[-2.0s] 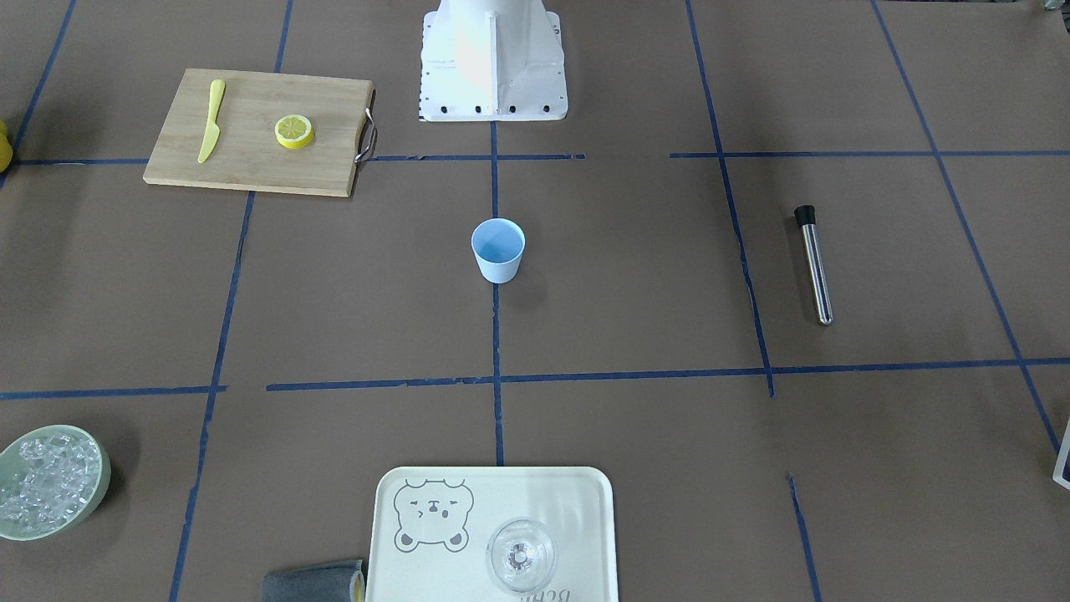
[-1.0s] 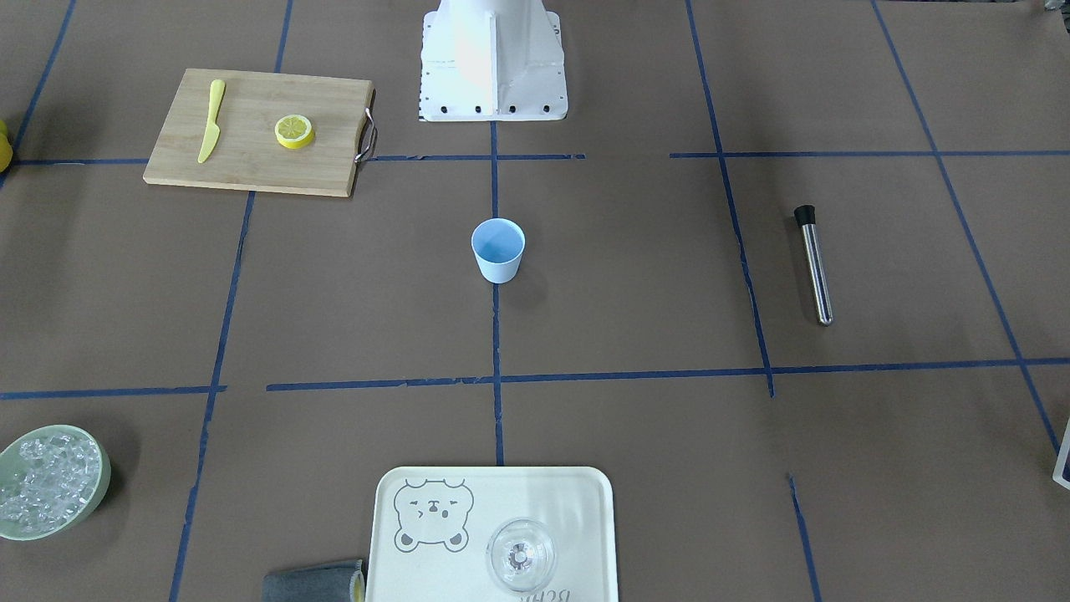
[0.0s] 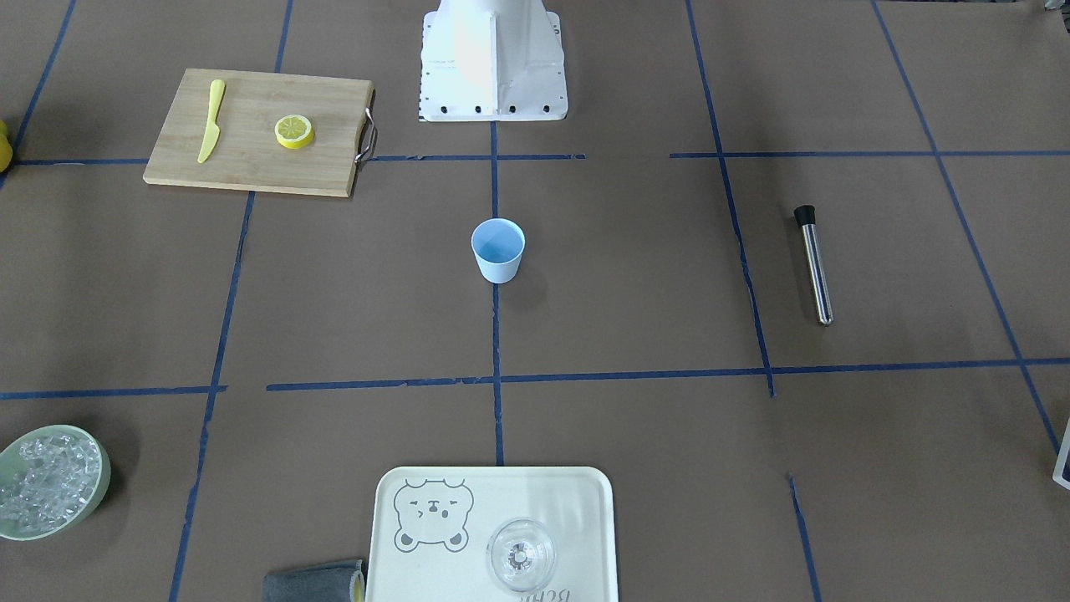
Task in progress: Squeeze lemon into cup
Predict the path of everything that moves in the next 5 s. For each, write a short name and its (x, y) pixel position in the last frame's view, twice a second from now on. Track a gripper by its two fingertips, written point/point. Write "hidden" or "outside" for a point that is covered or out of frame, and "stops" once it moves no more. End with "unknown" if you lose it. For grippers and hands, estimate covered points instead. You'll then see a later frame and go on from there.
lemon slice: (293, 127) (293, 127) (293, 127) (293, 127) (293, 127) (293, 127) (293, 127) (294, 126) (297, 124) (310, 123) (347, 126)
lemon slice: (294, 130) (294, 130) (294, 130) (294, 130) (294, 130) (294, 130) (294, 130) (296, 130) (298, 129) (326, 132) (419, 151)
robot's right gripper: outside (165, 158)/(106, 186) (271, 152)/(213, 169) (311, 140)/(255, 149) (319, 133)/(265, 140) (320, 133)/(267, 139) (323, 128)/(272, 136) (319, 131)/(277, 137) (316, 133)/(281, 138) (323, 123)/(288, 129) (316, 119)/(300, 122)

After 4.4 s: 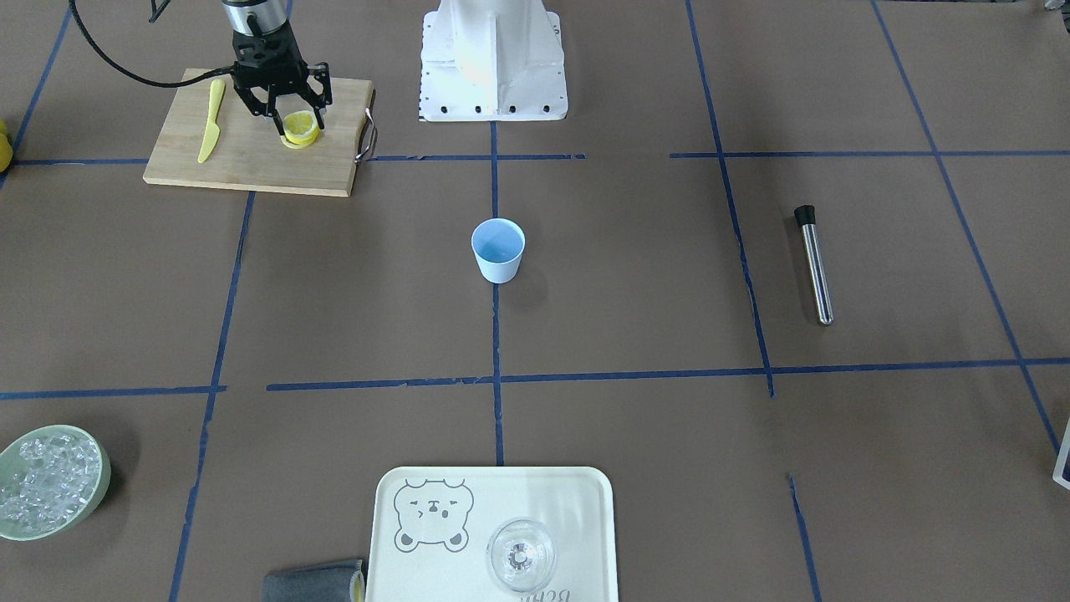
lemon slice: (299, 122) (337, 125) (374, 127) (411, 130) (463, 164) (485, 187) (497, 205) (501, 216) (501, 224) (500, 235) (499, 246)
lemon slice: (301, 127) (393, 145) (486, 164) (578, 182) (647, 293) (617, 370) (559, 436) (548, 448) stops
robot's right gripper: (320, 127)/(285, 132) (318, 120)/(298, 124) (338, 116)/(330, 117) (415, 118)/(406, 119) (475, 157)/(465, 157) (498, 186)/(488, 186) (504, 195)/(494, 195) (513, 221)/(500, 220) (525, 223)/(483, 222) (526, 224)/(462, 224) (380, 261)/(306, 271)

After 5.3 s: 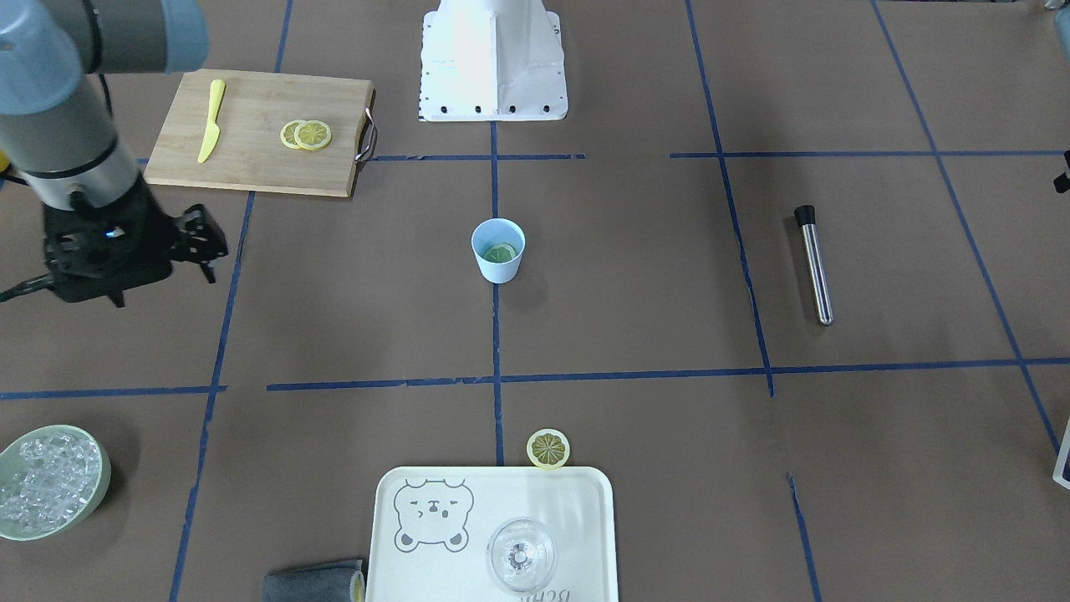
robot's left gripper: outside outside/(1047, 215) outside/(1033, 235) outside/(998, 252) (1015, 267)/(948, 223) (950, 269)/(893, 247) (890, 294)/(853, 286) (865, 315)/(828, 308) (854, 316)/(819, 309) stops
robot's right gripper: (211, 278)/(128, 300) outside outside outside outside outside outside stops

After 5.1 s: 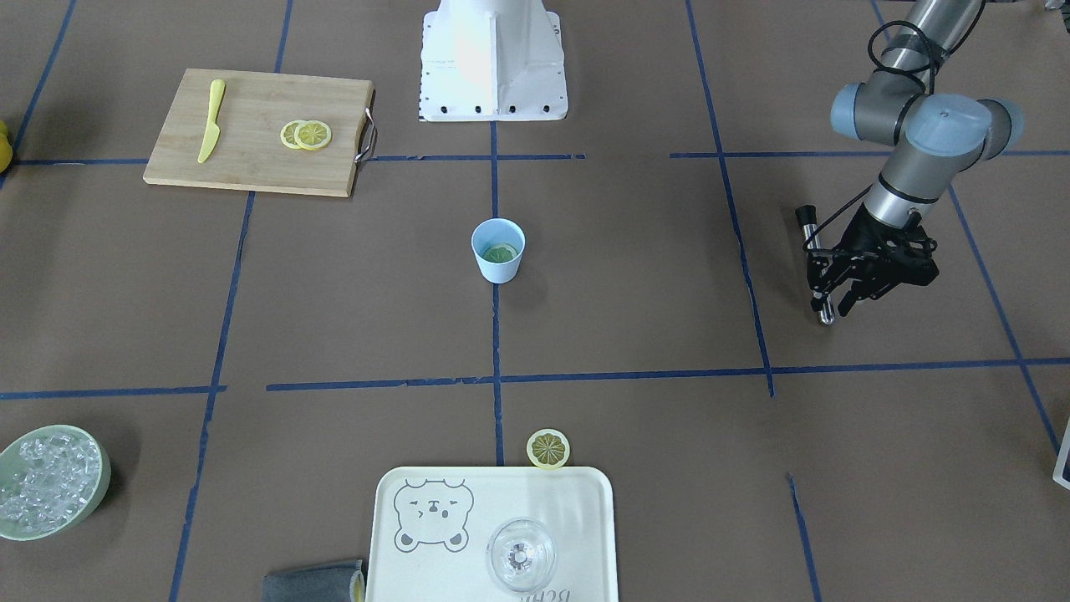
steel muddler with black tip: (814, 263) (814, 263) (816, 263) (820, 264) (775, 259) (725, 254) (650, 243) (563, 228) (487, 217) (489, 229) (483, 220)
robot's left gripper: (846, 317)/(820, 313) (842, 317)/(817, 312) (837, 317)/(820, 314) (827, 317)/(810, 313) (764, 325)/(746, 315) (700, 296)/(681, 280) (541, 200)/(525, 180) (466, 182)/(452, 162) (465, 205)/(452, 188) (467, 226)/(455, 211) (463, 222)/(451, 207)

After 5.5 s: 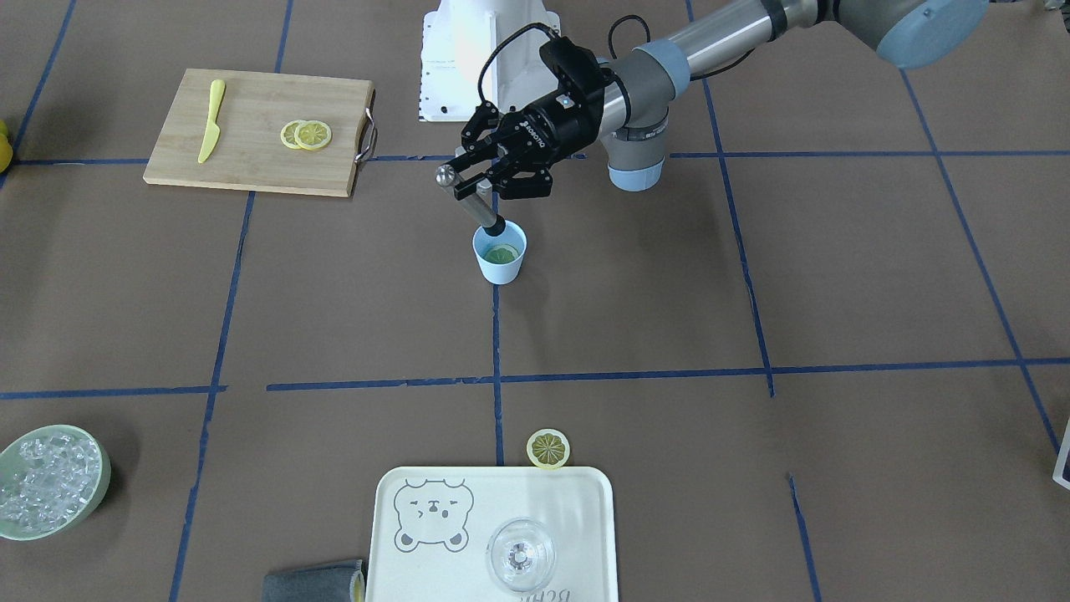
steel muddler with black tip: (473, 204) (535, 219) (596, 234) (664, 240) (708, 244) (751, 248) (779, 251) stops
robot's left gripper: (450, 187)/(436, 169) (453, 211)/(435, 195) (558, 265)/(538, 256) (679, 282)/(658, 278) (761, 281)/(741, 281) (790, 298)/(772, 298) (804, 302)/(777, 302) (865, 313)/(799, 305) (1020, 308)/(940, 286) outside outside

